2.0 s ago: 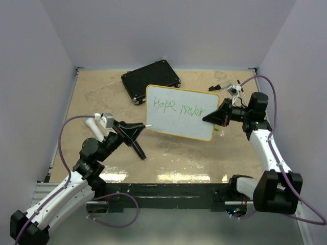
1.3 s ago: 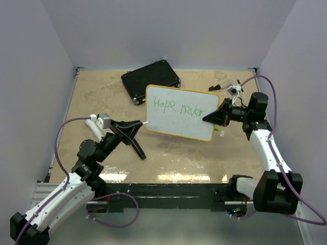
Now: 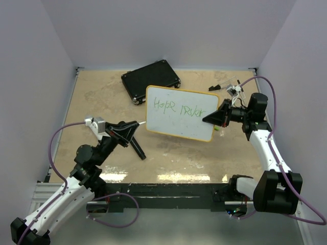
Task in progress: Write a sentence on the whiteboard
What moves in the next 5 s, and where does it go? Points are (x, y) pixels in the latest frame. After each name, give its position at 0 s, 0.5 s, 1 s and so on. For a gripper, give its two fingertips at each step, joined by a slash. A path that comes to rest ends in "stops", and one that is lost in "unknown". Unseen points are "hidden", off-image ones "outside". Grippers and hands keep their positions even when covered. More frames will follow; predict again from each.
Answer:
white marker with green tip: (132, 126) (135, 124) (137, 123) (139, 121) (141, 119) (143, 122) (144, 122) (145, 120) (144, 120) (142, 120) (145, 122)
robot's left gripper: (137, 122)/(138, 123) (140, 122)/(141, 123) (144, 120)/(145, 121) (144, 117)/(146, 117) (146, 116)/(147, 117) (150, 121)/(151, 122) (149, 118)/(150, 119) (150, 118)/(151, 118) (148, 115)/(150, 116) (146, 117)/(148, 117) (150, 119)/(152, 120)

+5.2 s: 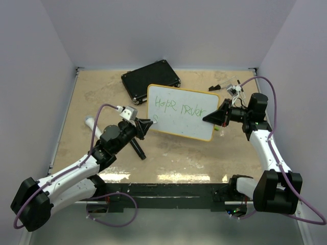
white marker with green tip: (146, 123) (143, 125) (139, 119) (146, 122) (148, 120) (148, 120) (148, 121) (150, 121) (151, 121) stops
robot's left gripper: (151, 120)/(152, 121) (147, 122)/(149, 122) (144, 115)/(146, 116) (152, 119)/(153, 120) (154, 118)/(155, 119) (153, 116)/(154, 116) (153, 118)/(154, 118) (153, 120)/(155, 121) (156, 120)/(157, 121) stops

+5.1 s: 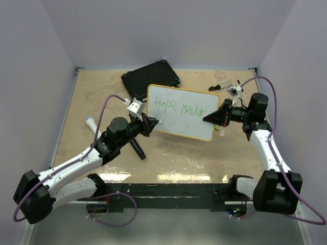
robot's left gripper: (156, 119)/(158, 120) (158, 123)/(159, 124) (156, 120)/(158, 121) (155, 120)/(157, 121) (157, 119)/(158, 120) (159, 117)/(160, 118) (158, 117)/(159, 118) (159, 121)/(160, 122) (159, 124)/(160, 124) (161, 117)/(162, 118) (163, 117)/(164, 117)

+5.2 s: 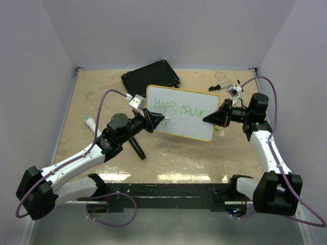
white marker with green tip: (157, 118) (158, 120) (158, 123) (157, 125) (158, 122) (160, 118) (160, 118) (155, 123) (155, 126) (156, 125) (158, 124)
robot's left gripper: (162, 115)/(164, 116) (163, 116)/(164, 117) (162, 122)/(163, 122) (162, 123)/(163, 124) (163, 120)/(164, 121) (166, 116)/(167, 117) (165, 113)/(167, 114) (161, 121)/(162, 122) (161, 126)/(162, 126) (162, 124)/(163, 125) (164, 121)/(165, 121)

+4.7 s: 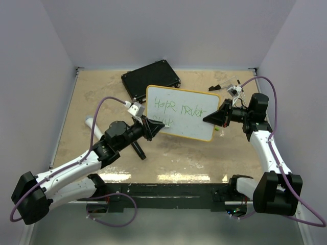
white marker with green tip: (157, 125) (159, 124) (162, 121) (164, 119) (163, 118) (162, 120) (164, 123) stops
robot's left gripper: (163, 123)/(164, 124) (165, 122)/(166, 123) (168, 120)/(169, 121) (170, 117)/(172, 118) (168, 117)/(170, 117) (166, 119)/(168, 119) (169, 122)/(170, 123) stops

